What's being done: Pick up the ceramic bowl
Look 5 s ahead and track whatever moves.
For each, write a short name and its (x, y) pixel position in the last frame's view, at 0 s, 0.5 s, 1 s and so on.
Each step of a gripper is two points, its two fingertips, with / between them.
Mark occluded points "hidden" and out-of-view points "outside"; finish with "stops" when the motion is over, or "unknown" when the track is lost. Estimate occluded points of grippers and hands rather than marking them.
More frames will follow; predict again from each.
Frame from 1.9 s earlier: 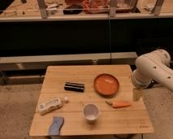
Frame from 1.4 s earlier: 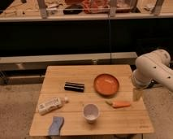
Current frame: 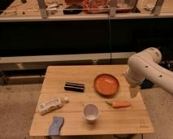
robot's right gripper: (131, 97)/(121, 78) (130, 97)/(118, 79) (128, 96)/(115, 80) (127, 96)/(112, 81) (125, 97)/(110, 83) (123, 97)/(108, 85) (122, 97)/(107, 85) (121, 97)/(106, 86) (121, 97)/(107, 87) (122, 98)/(107, 87) (122, 98)/(108, 88)

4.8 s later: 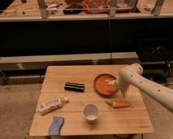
orange ceramic bowl: (106, 85) (106, 85) (107, 85) (106, 87) (106, 87) (105, 87) stops
robot's right gripper: (122, 98)/(108, 88) (121, 98)/(109, 90) (117, 96)/(114, 93) (117, 94)/(115, 94) stops

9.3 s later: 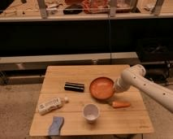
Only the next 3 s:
robot's right gripper: (114, 93)/(113, 92) (114, 93)/(113, 92) (114, 93)/(113, 92) (113, 92)/(112, 92) (113, 92)/(112, 91) (112, 91)/(111, 91) (112, 90)/(110, 90)

